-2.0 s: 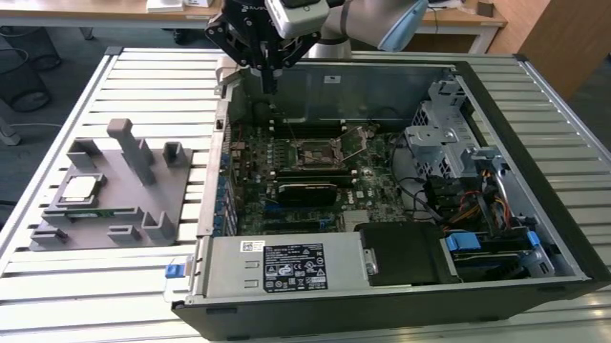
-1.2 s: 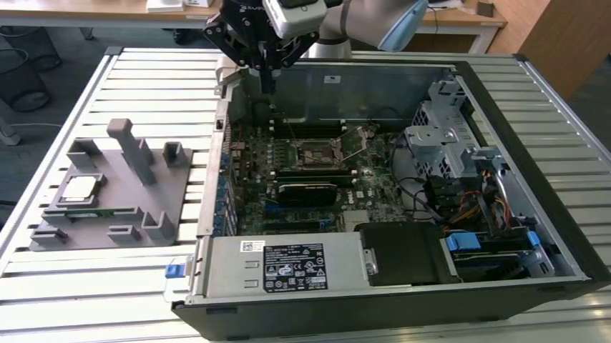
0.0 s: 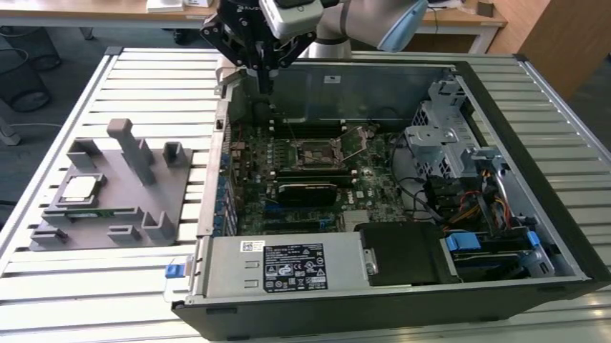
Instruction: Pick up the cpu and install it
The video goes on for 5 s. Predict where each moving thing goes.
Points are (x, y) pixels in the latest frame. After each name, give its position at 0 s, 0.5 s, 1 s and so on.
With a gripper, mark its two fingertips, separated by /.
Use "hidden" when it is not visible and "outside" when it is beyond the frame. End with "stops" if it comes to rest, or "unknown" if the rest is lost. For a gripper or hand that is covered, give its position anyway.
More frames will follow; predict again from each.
gripper: (266, 99)/(266, 99) (265, 99)/(264, 99) (263, 99)/(263, 99) (262, 99)/(261, 99) (261, 99)/(260, 99) (259, 99)/(259, 99) (258, 99)/(257, 99) (256, 99)/(256, 99) (254, 99)/(254, 99) (251, 99)/(251, 99) (249, 99)/(248, 99)

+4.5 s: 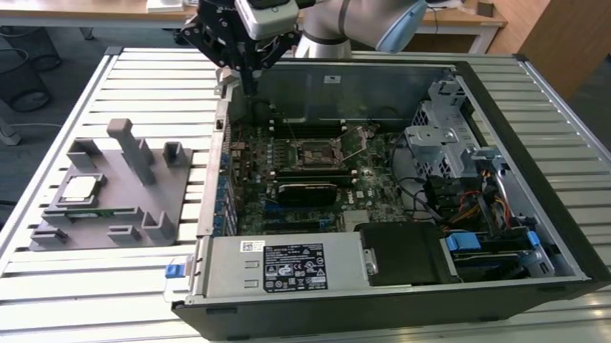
gripper: (251, 99)/(251, 99) (249, 99)/(248, 99) (246, 100)/(245, 100) (243, 100)/(242, 100) (237, 100)/(236, 100) (231, 100)/(231, 100) (226, 101)/(226, 101) (222, 101)/(222, 101) (219, 101)/(218, 101) (215, 101)/(215, 101) (212, 101)/(211, 101)

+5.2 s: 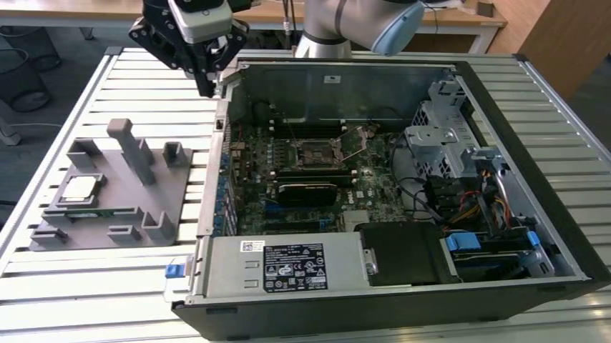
gripper: (210, 102)/(210, 102) (207, 102)/(206, 102) (203, 102)/(203, 102) (200, 102)/(200, 102) (198, 102)/(197, 102) (195, 102)/(194, 102) (191, 103)/(191, 103) (184, 103)/(183, 103) (175, 102)/(175, 102) (167, 102)/(167, 102) (159, 102)/(158, 102)

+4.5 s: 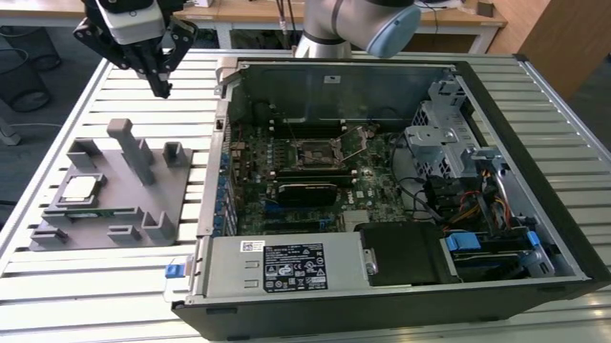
gripper: (167, 102)/(167, 102) (159, 102)/(158, 102) (151, 103)/(150, 103) (142, 103)/(142, 103) (133, 104)/(132, 104) (120, 105)/(119, 105) (109, 105)/(109, 105) (99, 107)/(99, 107) (90, 109)/(89, 109) (84, 111)/(83, 111) (76, 112)/(75, 112)

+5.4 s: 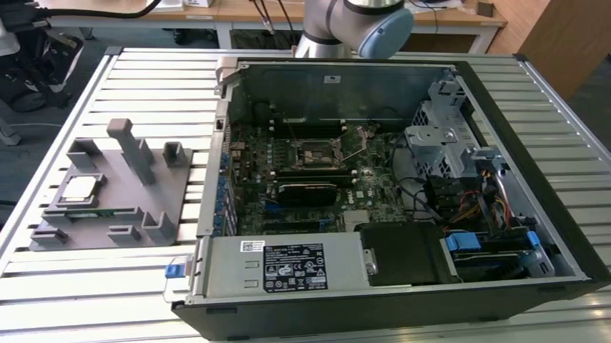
gripper: (68, 113)/(68, 113) (61, 115)/(61, 115) (56, 118)/(55, 118) (53, 121)/(52, 121) (50, 123)/(49, 123) (45, 124)/(44, 124) (42, 125)/(42, 125) stops

